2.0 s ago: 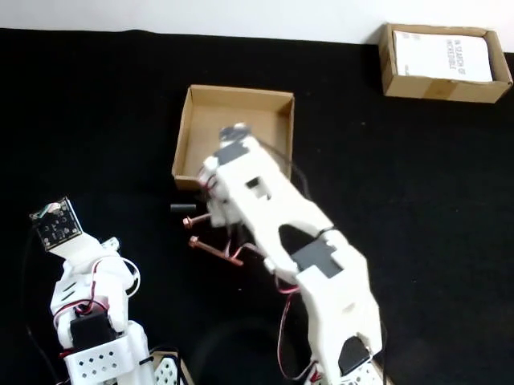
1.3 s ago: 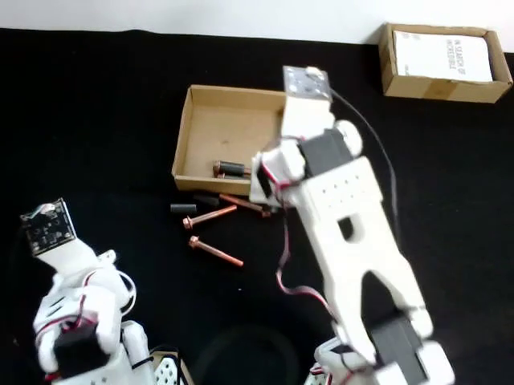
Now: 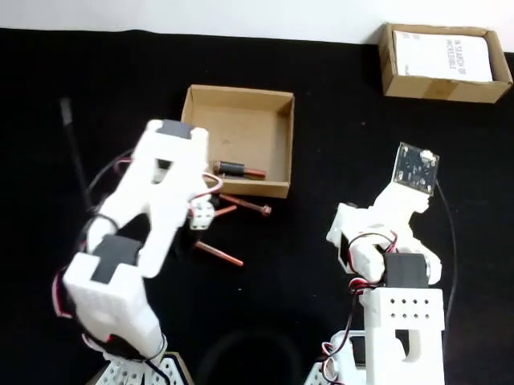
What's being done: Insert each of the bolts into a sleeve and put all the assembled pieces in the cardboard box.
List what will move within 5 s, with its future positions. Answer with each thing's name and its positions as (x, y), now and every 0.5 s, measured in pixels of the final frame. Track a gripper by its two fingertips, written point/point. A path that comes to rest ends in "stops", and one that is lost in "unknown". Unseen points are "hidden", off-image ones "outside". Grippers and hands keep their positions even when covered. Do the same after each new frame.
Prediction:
copper bolt: (215, 251) (215, 251) (223, 240) (228, 235) (226, 239) (224, 242) (230, 221) (252, 191) (289, 182) (328, 158) (327, 157)
black sleeve: hidden hidden hidden hidden hidden hidden hidden (328, 189) (313, 203) hidden hidden
left gripper: (193, 249)/(176, 247) (222, 255)/(202, 244) (225, 245)/(210, 237) (230, 220)/(210, 217) (230, 223)/(213, 221) (230, 227)/(216, 225) (235, 207)/(223, 206) (258, 178)/(247, 176) (297, 175)/(285, 170) (339, 156)/(325, 153) (338, 153)/(324, 150)
right gripper: (345, 224)/(359, 221) (345, 224)/(359, 221) (338, 225)/(353, 221) (328, 226)/(343, 222) (328, 222)/(342, 218) (327, 217)/(341, 214) (327, 200)/(343, 198) (316, 190)/(336, 189) (302, 205)/(321, 204) stops

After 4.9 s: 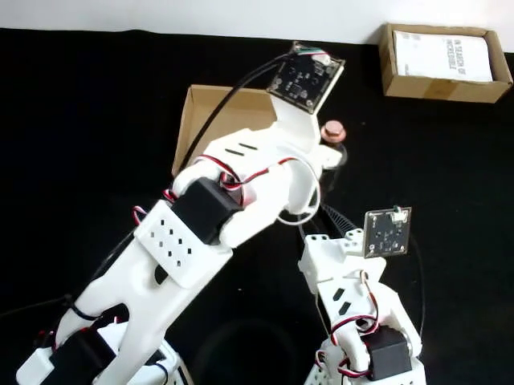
copper bolt: (328, 153) (322, 172) (320, 185) (313, 206) (319, 174) (283, 142) (253, 133) (246, 133) (244, 137) (244, 144) (245, 151)
black sleeve: hidden hidden hidden (313, 203) (319, 172) (281, 141) (252, 133) (245, 133) (243, 137) (245, 144) (246, 151)
left gripper: (340, 149)/(325, 147) (332, 170)/(317, 164) (329, 187)/(314, 180) (330, 213)/(293, 183) (207, 195)/(187, 182) (98, 200)/(88, 197) (71, 221)/(60, 220) (71, 237)/(62, 238) (71, 243)/(63, 245) stops
right gripper: (302, 205)/(321, 204) (302, 205)/(321, 204) (302, 205)/(321, 204) (302, 205)/(321, 204) (307, 171)/(327, 170) (270, 145)/(286, 134) (241, 141)/(255, 119) (231, 143)/(247, 115) (217, 159)/(233, 130) (201, 184)/(215, 157) (185, 210)/(196, 185)

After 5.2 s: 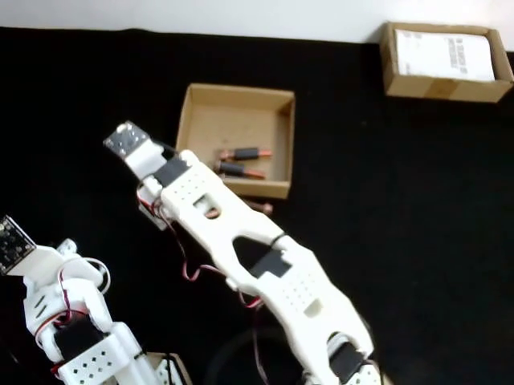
copper bolt: (245, 154) hidden hidden hidden hidden hidden (245, 154) (245, 154) (242, 148) stops
copper bolt: (209, 216) (211, 220) (213, 224) (215, 229) (215, 229) (215, 229) (215, 229) hidden hidden (191, 194) (189, 197)
copper bolt: (246, 205) (246, 205) (246, 205) (246, 205) (246, 205) (246, 205) (246, 205) (246, 205) (243, 199) (242, 194) (242, 194)
black sleeve: (247, 154) hidden hidden hidden hidden hidden (247, 154) hidden hidden (241, 143) (241, 145)
black sleeve: hidden hidden hidden (206, 199) (206, 199) (206, 199) (206, 199) hidden hidden (198, 184) (198, 184)
copper bolt with black sleeve: (239, 170) (239, 170) (239, 170) (239, 170) (239, 170) (239, 170) (239, 170) (239, 170) (235, 163) (232, 157) (232, 158)
left gripper: (71, 243)/(63, 245) (76, 245)/(68, 246) (81, 247)/(73, 247) (87, 249)/(79, 249) (125, 248)/(113, 248) (162, 248)/(148, 248) (200, 248)/(182, 246) (224, 247)/(205, 238) (206, 218)/(191, 212) (194, 191)/(179, 188) (207, 184)/(180, 190)
right gripper: (178, 220)/(189, 196) (187, 193)/(198, 174) (195, 166)/(206, 152) (203, 139)/(215, 131) (259, 176)/(272, 169) (316, 213)/(329, 208) (363, 243)/(377, 240) (370, 246)/(385, 245) (369, 244)/(383, 242) stops

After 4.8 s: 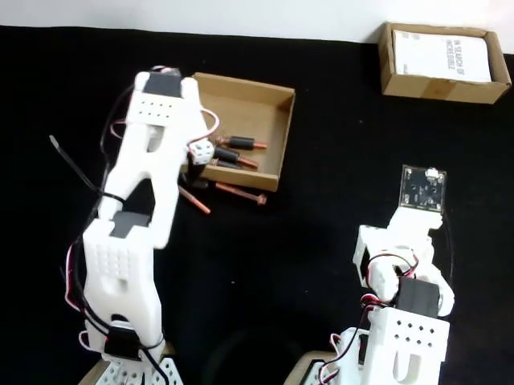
copper bolt: (189, 197) (189, 197) (188, 197) (183, 197) (167, 197) (160, 191) (162, 190) (158, 192) (154, 194) (192, 178) (240, 154)
black sleeve: hidden hidden hidden hidden hidden hidden hidden hidden (330, 238) (322, 211) (308, 205)
left gripper: (193, 181)/(177, 180) (227, 189)/(184, 204) (207, 185)/(173, 199) (187, 192)/(174, 198) (176, 188)/(159, 196) (182, 179)/(150, 191) (167, 185)/(156, 192) (162, 187)/(153, 192) (159, 182)/(148, 182) (200, 175)/(186, 173) (249, 154)/(234, 150)
right gripper: (365, 243)/(380, 241) (365, 243)/(380, 241) (365, 243)/(380, 241) (365, 243)/(380, 241) (365, 243)/(380, 241) (365, 243)/(380, 241) (365, 243)/(380, 241) (359, 241)/(374, 238) (324, 229)/(343, 227) (311, 201)/(330, 198) (296, 195)/(315, 191)

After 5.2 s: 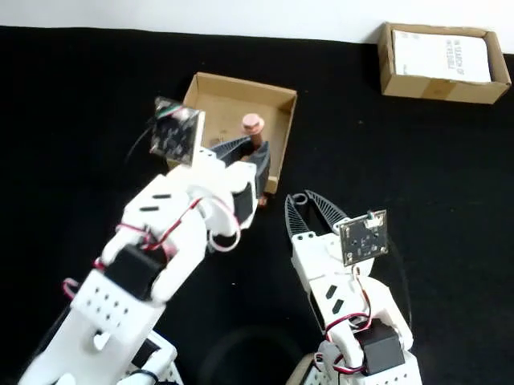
copper bolt: (256, 144) (298, 156) (297, 160) (297, 166) (298, 172) (298, 180) (303, 193) (320, 194) (334, 183) hidden hidden
black sleeve: (300, 205) (300, 205) (300, 205) (301, 205) (302, 205) (303, 204) (306, 202) (320, 193) (334, 181) hidden hidden
left gripper: (266, 142)/(251, 139) (308, 157)/(292, 152) (306, 162)/(290, 158) (306, 169)/(290, 164) (307, 177)/(292, 172) (307, 185)/(292, 180) (299, 198)/(271, 188) (246, 192)/(219, 183) (167, 177)/(159, 175) (144, 191)/(136, 191) (144, 206)/(136, 207)
right gripper: (288, 196)/(307, 191) (288, 196)/(307, 191) (288, 196)/(307, 191) (289, 196)/(308, 191) (290, 196)/(309, 192) (291, 196)/(310, 192) (295, 195)/(315, 191) (308, 186)/(331, 182) (309, 163)/(329, 160) (279, 142)/(292, 134) (257, 146)/(266, 130)

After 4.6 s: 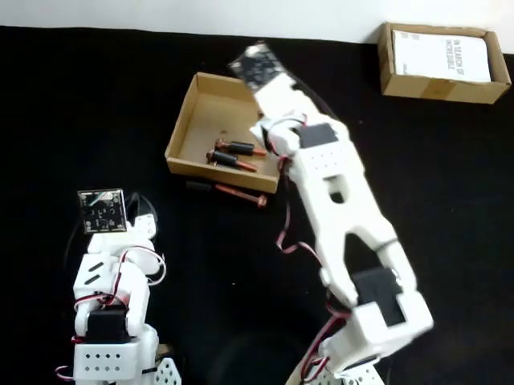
copper bolt: hidden hidden (249, 116) (247, 122) (244, 131) (243, 135) (243, 139) hidden (243, 139) stops
black sleeve: hidden hidden (249, 116) (247, 122) (243, 131) (242, 135) (241, 138) hidden (241, 138) stops
black sleeve: (199, 186) (199, 186) hidden hidden hidden hidden hidden hidden (317, 104) (457, 219) hidden
left gripper: (140, 194)/(132, 194) (145, 209)/(137, 210) (144, 213)/(135, 213) (121, 223)/(113, 224) (93, 236)/(85, 237) (92, 236)/(84, 237) (92, 236)/(84, 237) (97, 237)/(89, 239) (115, 243)/(107, 244) (124, 251)/(116, 251) (127, 242)/(117, 242)
right gripper: (273, 138)/(284, 128) (253, 148)/(262, 131) (222, 175)/(234, 157) (201, 194)/(215, 173) (192, 201)/(206, 178) (196, 197)/(207, 180) (200, 189)/(208, 177) (217, 154)/(228, 143) (309, 112)/(327, 106) (439, 215)/(467, 229) outside

